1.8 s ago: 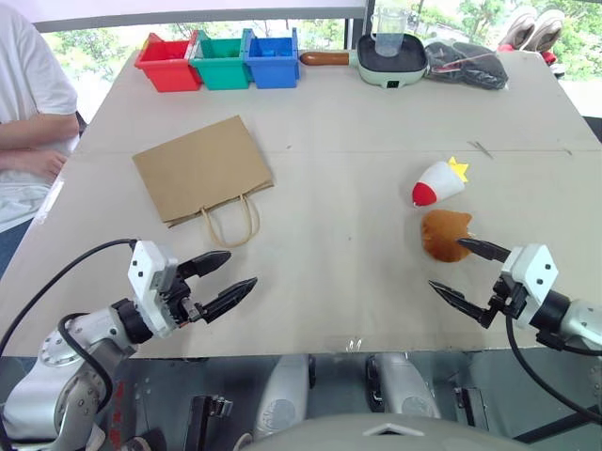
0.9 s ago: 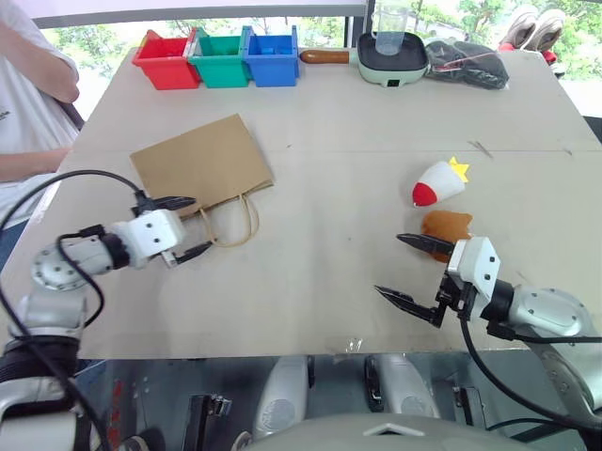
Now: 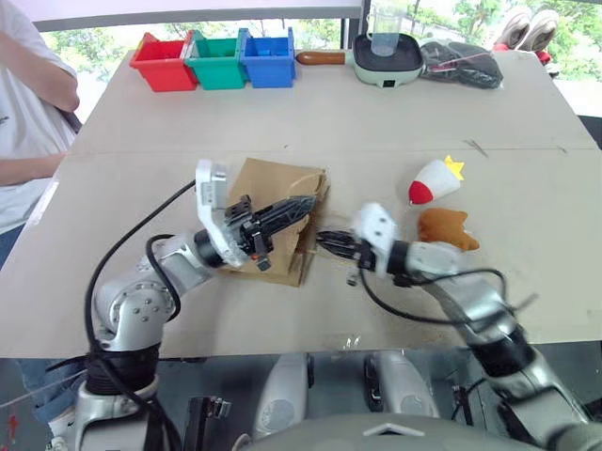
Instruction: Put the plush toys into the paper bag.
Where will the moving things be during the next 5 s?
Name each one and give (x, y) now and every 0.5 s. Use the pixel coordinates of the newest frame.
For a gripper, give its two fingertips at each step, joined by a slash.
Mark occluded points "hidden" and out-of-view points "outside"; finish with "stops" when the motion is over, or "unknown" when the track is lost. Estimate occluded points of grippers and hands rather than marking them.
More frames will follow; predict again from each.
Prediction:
brown paper bag: (275, 221) (274, 218) (273, 220) (272, 222) (275, 226) (278, 232) (283, 231) (286, 231) (275, 231) (254, 240) (253, 247)
brown plush toy: (445, 232) (443, 233) (442, 234) (441, 234) hidden hidden hidden hidden (310, 224) hidden (274, 239)
white and red plush toy: (435, 180) (433, 181) (435, 181) (436, 180) (437, 180) (438, 180) (416, 190) (375, 205) (327, 219) (303, 228) (302, 231)
left gripper: (315, 196)/(316, 199) (271, 141)/(273, 144) (286, 156)/(287, 158) (301, 170)/(302, 173) (311, 176)/(312, 178) (320, 183)/(322, 186) (311, 178)/(313, 181) (305, 167)/(307, 171) (308, 161)/(310, 164) (302, 175)/(303, 178) (262, 180)/(264, 183)
right gripper: (317, 234)/(316, 241) (292, 241)/(291, 245) (365, 234)/(357, 246) (439, 228)/(423, 247) (379, 223)/(372, 243) (305, 217)/(303, 246) (311, 214)/(314, 258) (325, 211)/(325, 242) (320, 209)/(318, 230) (310, 211)/(309, 244) (339, 224)/(329, 250)

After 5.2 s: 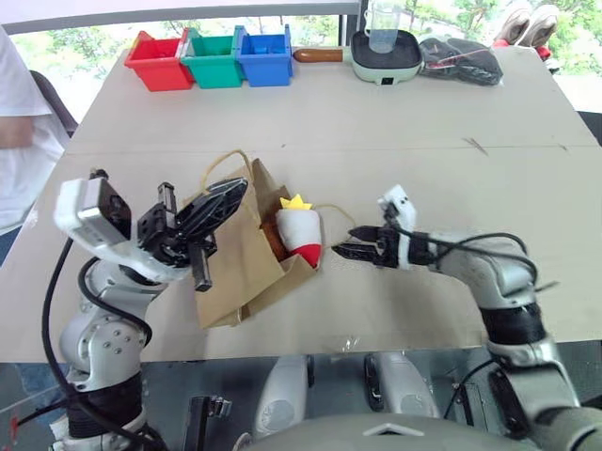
brown paper bag: (250, 247) (248, 252) (245, 256) (240, 260) (309, 179) (334, 171) (342, 182) (344, 182) (347, 178) (356, 171) (354, 179)
brown plush toy: (274, 239) (271, 246) (269, 253) (262, 261) (320, 204) (344, 179) (351, 190) (353, 191) hidden hidden hidden
white and red plush toy: (299, 231) (300, 238) (300, 244) (295, 256) (309, 179) (334, 150) (348, 162) (350, 161) (351, 154) (355, 142) (357, 151)
left gripper: (245, 179)/(247, 182) (233, 186)/(235, 190) (220, 194)/(223, 198) (210, 196)/(213, 199) (207, 115)/(211, 117) (278, 80)/(281, 83) (285, 118)/(296, 124) (260, 154)/(283, 169) (291, 197)/(318, 219) (309, 189)/(336, 195) (296, 187)/(314, 203)
right gripper: (348, 231)/(331, 248) (349, 234)/(333, 249) (350, 237)/(335, 250) (335, 252)/(332, 256) (357, 148)/(357, 156) (381, 119)/(378, 125) (392, 141)/(377, 154) (423, 180)/(410, 214) (345, 220)/(342, 226) (324, 233)/(321, 239) (387, 222)/(372, 244)

